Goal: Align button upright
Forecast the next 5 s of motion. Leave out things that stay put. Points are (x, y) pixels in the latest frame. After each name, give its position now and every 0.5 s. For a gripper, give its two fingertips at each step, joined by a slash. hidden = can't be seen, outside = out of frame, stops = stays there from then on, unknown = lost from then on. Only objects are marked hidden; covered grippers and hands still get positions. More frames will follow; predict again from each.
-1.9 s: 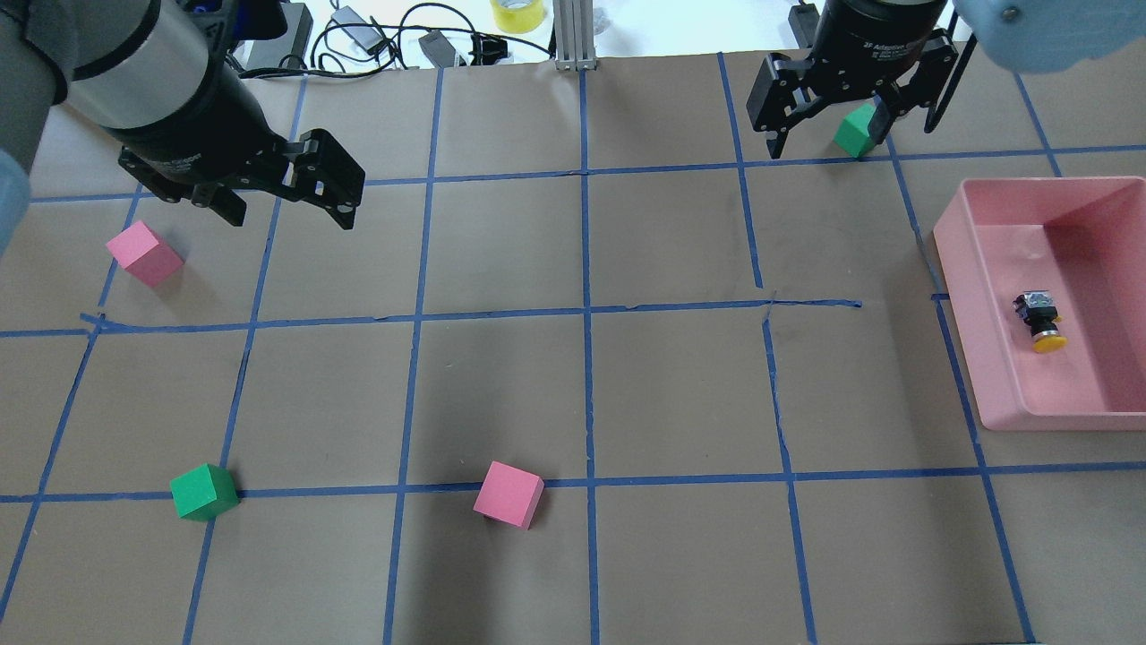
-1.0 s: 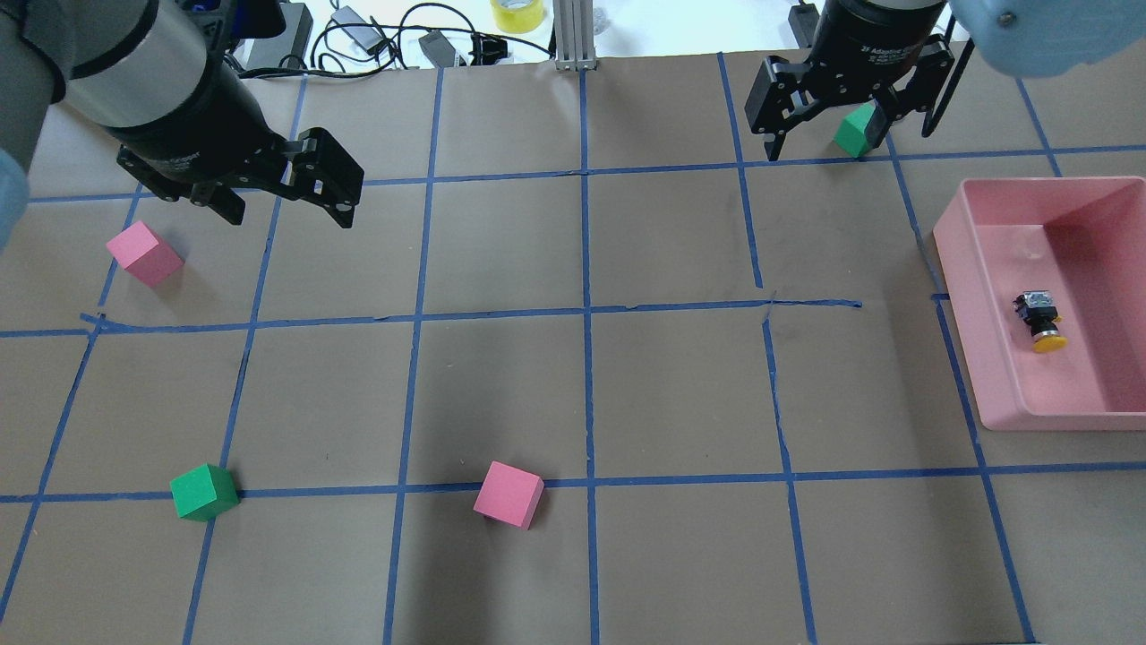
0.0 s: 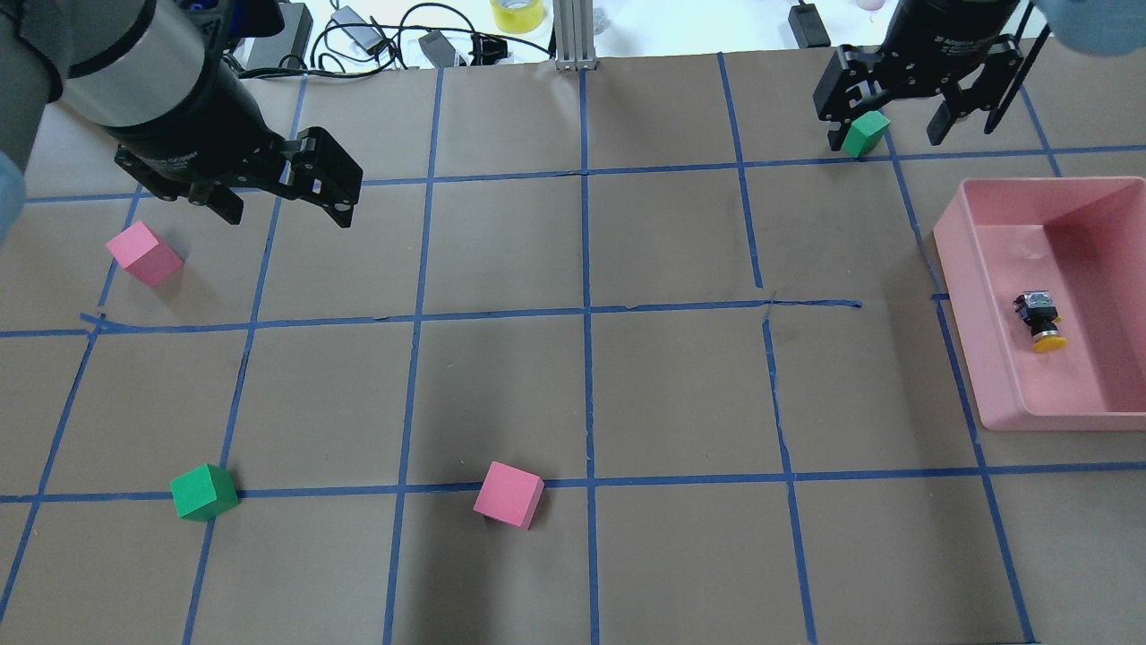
robot's right gripper: (837, 144)/(929, 139) (959, 146)/(1051, 142) (1037, 179)/(1127, 184) (1037, 234)/(1116, 241) (1038, 254)/(1112, 256) (1040, 263)/(1113, 264) (1042, 270)/(1114, 271) (1035, 280)/(1105, 281) (1025, 298)/(1093, 299) (1020, 306)/(1087, 308) (1020, 311)/(1087, 312)

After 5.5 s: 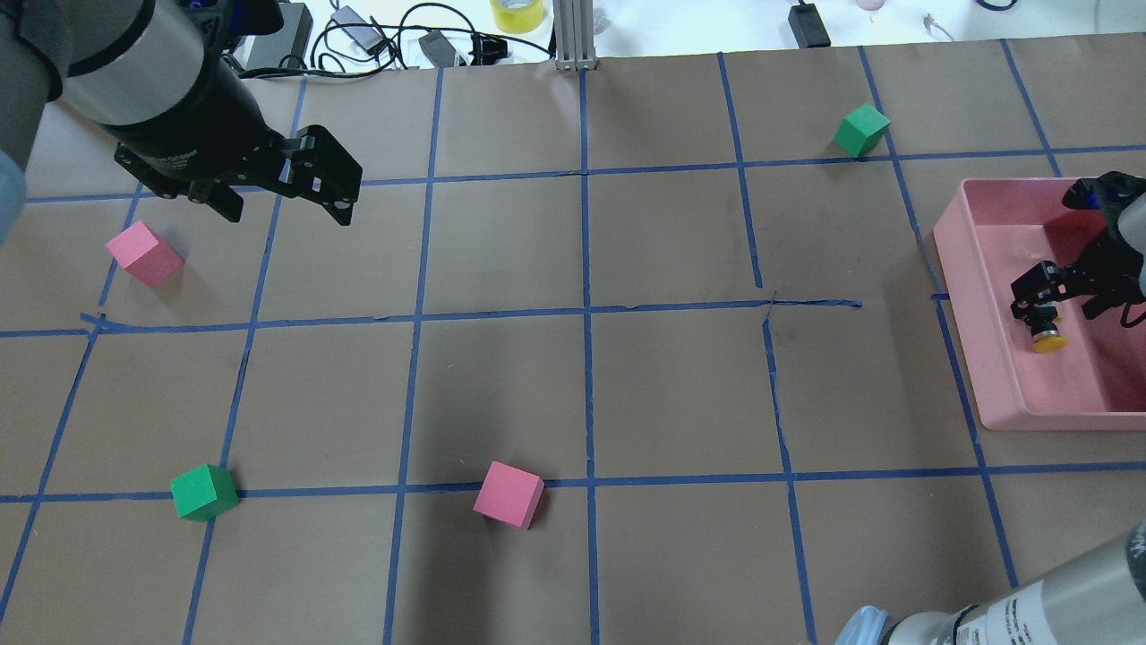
yellow-capped black push button: (1040, 321) (1040, 321) (1040, 321) (1044, 318) (1050, 314) (1078, 289) (1074, 241) (956, 200) (821, 226) (685, 251) (595, 275)
robot's right gripper: (1018, 312)/(1084, 313) (1021, 302)/(1083, 303) (1013, 298)/(1074, 300) (1016, 300)/(1052, 301) (1022, 299)/(1050, 299) (1052, 265)/(1082, 264) (1066, 206)/(1099, 204) (911, 169)/(943, 166) (714, 193)/(744, 193) (625, 218)/(653, 220) (577, 250)/(605, 253)

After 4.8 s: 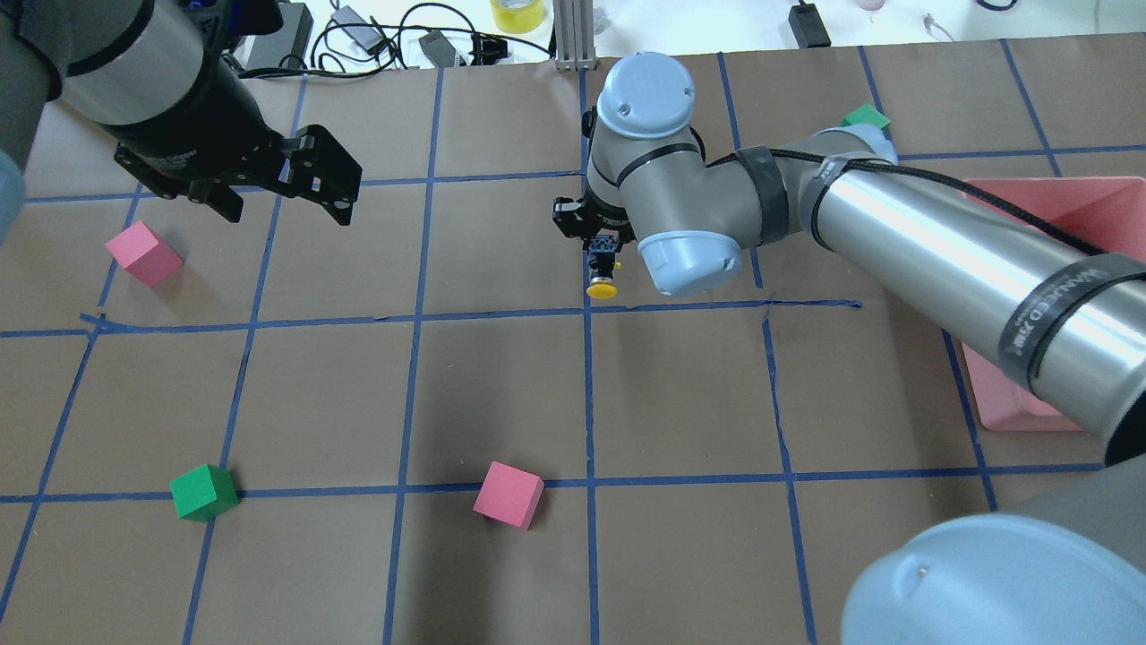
yellow-capped black push button: (602, 267) (585, 287) (569, 306) (568, 313) (570, 319) stops
robot's left gripper: (244, 213)/(344, 214) (244, 213)/(344, 214) (244, 213)/(345, 214) (245, 211)/(345, 212) (246, 213)/(346, 214) (247, 214)/(347, 215) (251, 218)/(350, 218) (275, 223)/(370, 222) (346, 232)/(433, 227) (422, 269)/(500, 261) (484, 300)/(553, 295)
robot's right gripper: (589, 241)/(617, 243) (560, 264)/(587, 267) (553, 284)/(579, 286) (555, 291)/(582, 293) (557, 294)/(583, 296) (550, 299)/(598, 303) (546, 274)/(612, 273) (660, 224)/(736, 221) (752, 191)/(842, 187) (762, 175)/(856, 171) (762, 172)/(855, 168)

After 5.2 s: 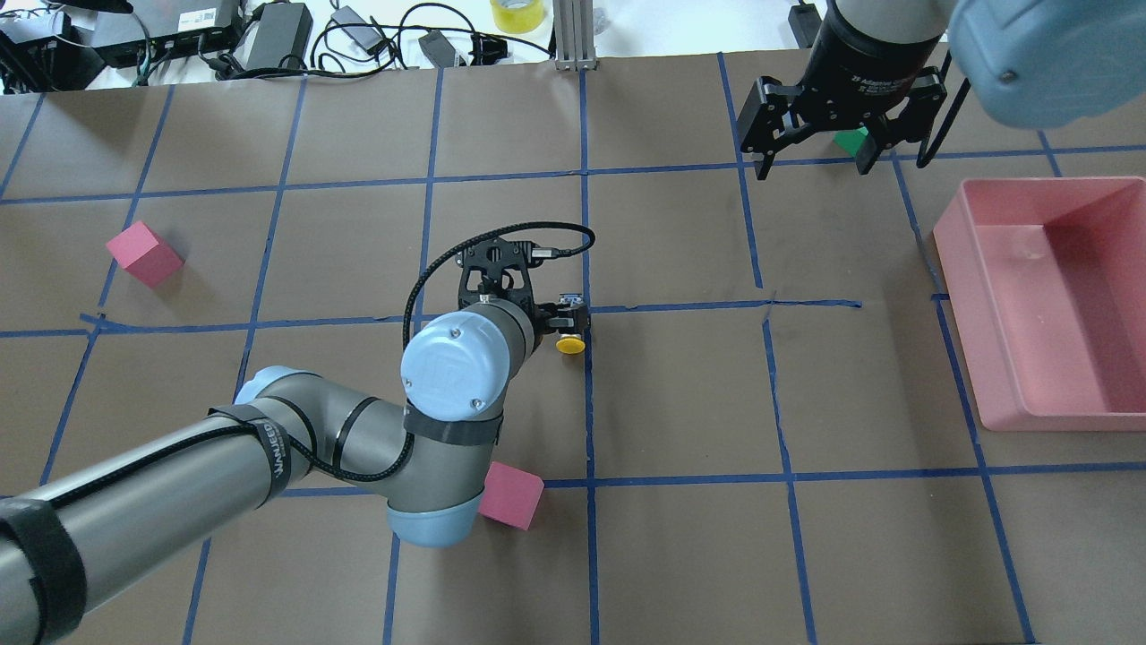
yellow-capped black push button: (571, 322) (571, 322) (571, 322) (571, 322) (571, 318) hidden hidden hidden (577, 297) (582, 292) (588, 287)
robot's left gripper: (499, 306)/(566, 303) (527, 319)/(591, 317) (539, 333)/(599, 332) (549, 330)/(597, 328) (560, 324)/(587, 324) (529, 281)/(556, 279) (514, 270)/(542, 264) (551, 309)/(577, 294) (578, 302)/(597, 282) (580, 293)/(598, 271) (573, 299)/(600, 267)

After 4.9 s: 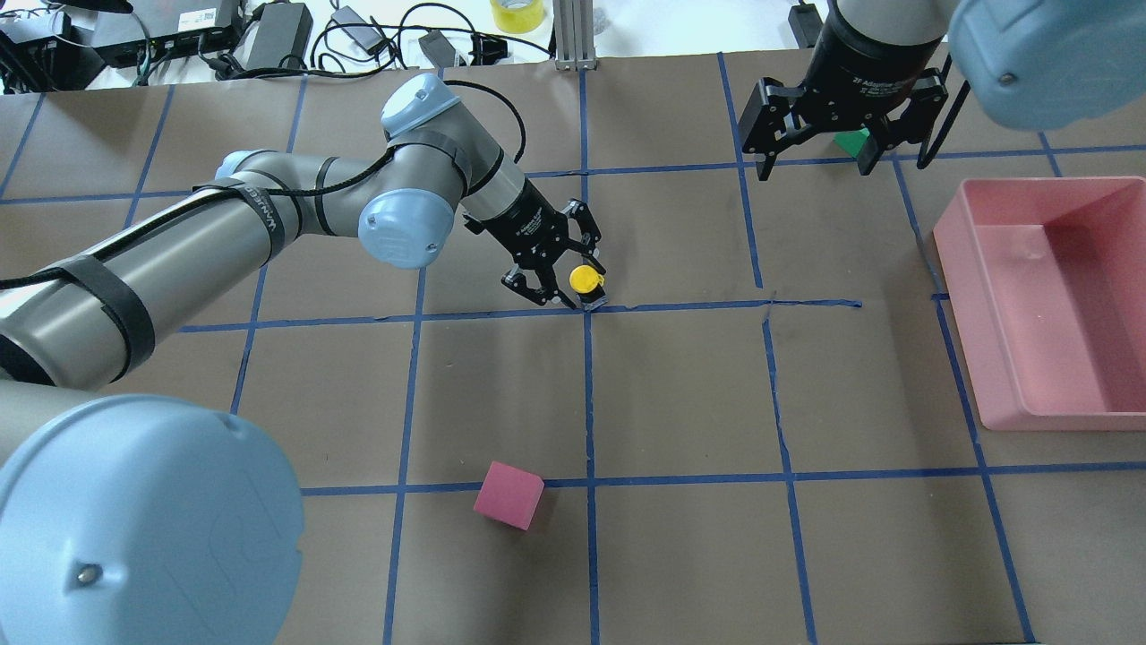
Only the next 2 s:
robot's left gripper: (576, 298)/(599, 270) (540, 285)/(585, 236) (477, 261)/(541, 217) (362, 244)/(455, 227) (291, 244)/(395, 237)

